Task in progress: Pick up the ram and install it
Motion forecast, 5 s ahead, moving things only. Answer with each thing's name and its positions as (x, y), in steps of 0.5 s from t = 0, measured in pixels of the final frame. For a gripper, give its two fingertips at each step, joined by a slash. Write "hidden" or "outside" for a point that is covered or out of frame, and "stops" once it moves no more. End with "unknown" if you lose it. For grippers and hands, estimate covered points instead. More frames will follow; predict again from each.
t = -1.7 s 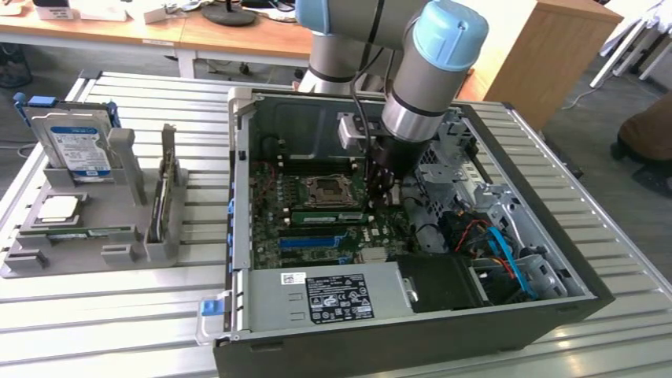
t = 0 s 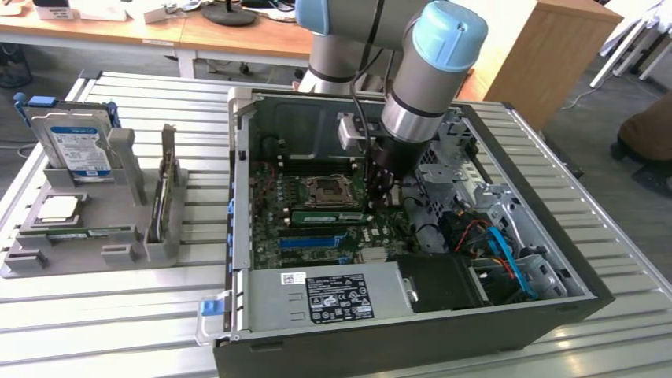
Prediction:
black robot gripper: (371, 214)/(371, 210) (371, 213)/(371, 208) (372, 211)/(372, 207) (372, 209)/(372, 205) (373, 208)/(373, 203) (370, 207)/(370, 203) (364, 207)/(364, 203) (359, 207)/(359, 203) (354, 208)/(354, 204) (349, 208)/(349, 204) (343, 208)/(343, 204)

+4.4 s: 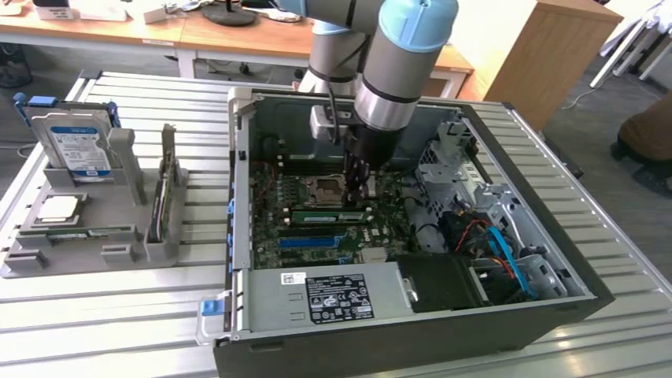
black robot gripper: (350, 208)/(350, 204) (344, 208)/(344, 204) (339, 208)/(339, 204) (334, 208)/(334, 204) (329, 208)/(329, 204) (326, 208)/(326, 204) (323, 208)/(323, 204) stops

